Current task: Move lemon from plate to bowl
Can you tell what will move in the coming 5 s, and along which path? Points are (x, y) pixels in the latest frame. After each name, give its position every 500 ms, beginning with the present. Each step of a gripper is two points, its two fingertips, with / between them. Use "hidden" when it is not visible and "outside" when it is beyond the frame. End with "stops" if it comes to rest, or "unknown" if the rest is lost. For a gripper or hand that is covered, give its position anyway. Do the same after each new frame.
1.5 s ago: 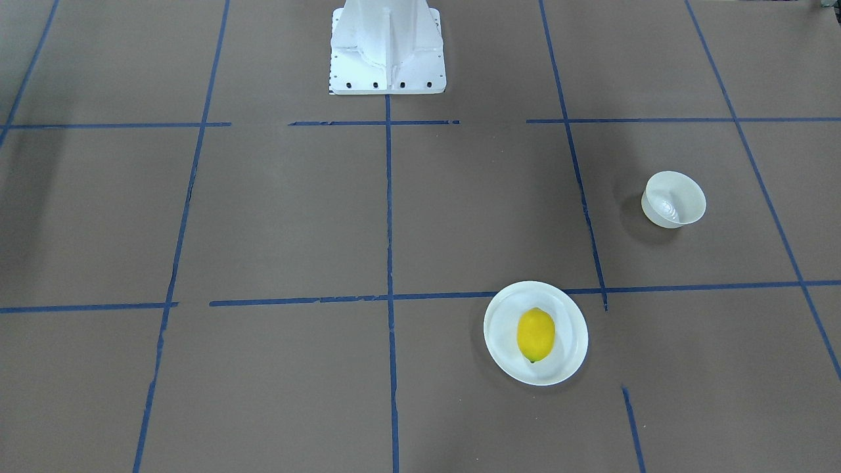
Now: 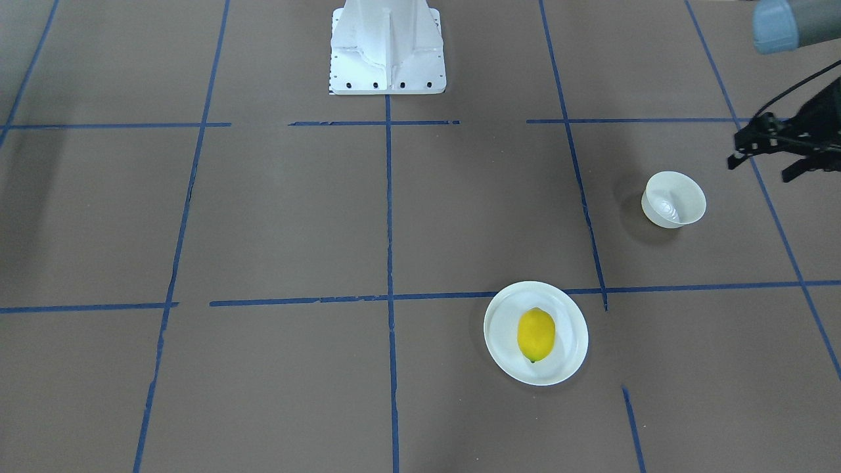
yellow lemon: (535, 335) (535, 335) (535, 335) (535, 335) (535, 335) (547, 325) (575, 301) (639, 240) (653, 224) (667, 209) (678, 199)
robot's left gripper: (783, 178)/(732, 166) (623, 218)/(572, 203) (571, 286)/(520, 273) (564, 323)/(514, 314) (567, 341)/(517, 335) (554, 339)/(509, 332) (564, 329)/(528, 324) (651, 242)/(618, 237) (692, 206)/(660, 202) (696, 200)/(665, 196) (704, 196)/(660, 190)

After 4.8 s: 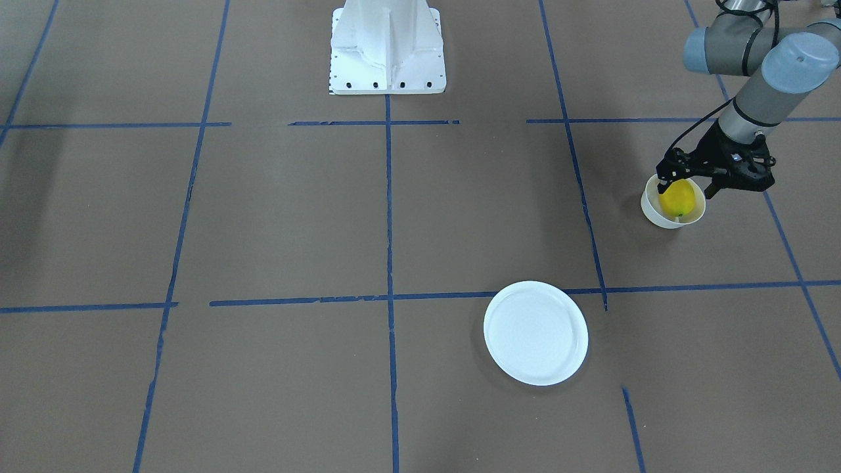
robot's left gripper: (703, 198)/(660, 193) (738, 190)/(694, 180) outside/(835, 180) outside outside outside stops

